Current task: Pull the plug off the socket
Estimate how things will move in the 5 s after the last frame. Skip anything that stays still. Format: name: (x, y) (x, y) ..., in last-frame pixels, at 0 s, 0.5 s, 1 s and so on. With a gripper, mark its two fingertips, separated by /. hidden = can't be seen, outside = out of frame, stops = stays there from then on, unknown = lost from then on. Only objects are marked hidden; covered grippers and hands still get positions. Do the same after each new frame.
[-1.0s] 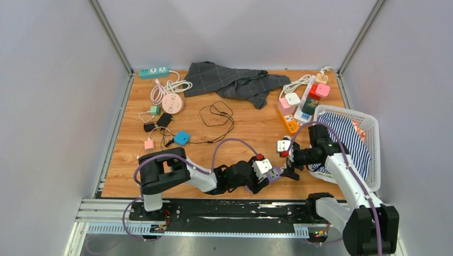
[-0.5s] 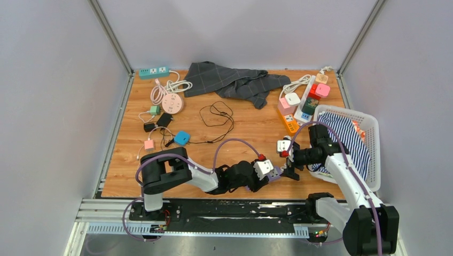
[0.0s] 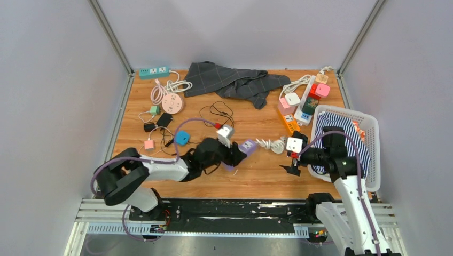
purple power strip: (241, 153) (194, 112) (172, 102) (162, 104) (161, 114) (158, 119) (144, 116) stops
thin black cable: (214, 122) (200, 126) stops
robot's left gripper: (240, 150)/(247, 155) (191, 111)/(200, 109) (165, 96)/(175, 92) (154, 95)/(163, 90) (153, 110)/(164, 103) (153, 101)/(169, 94) (175, 100)/(197, 113) (170, 123)/(191, 135) stops
robot's right gripper: (280, 165)/(284, 141) (279, 163)/(284, 141) (279, 164)/(284, 142) (279, 164)/(284, 142) (280, 164)/(285, 142) (282, 162)/(288, 140) (291, 145)/(308, 124) (302, 135)/(326, 126) (310, 127)/(335, 126) stops

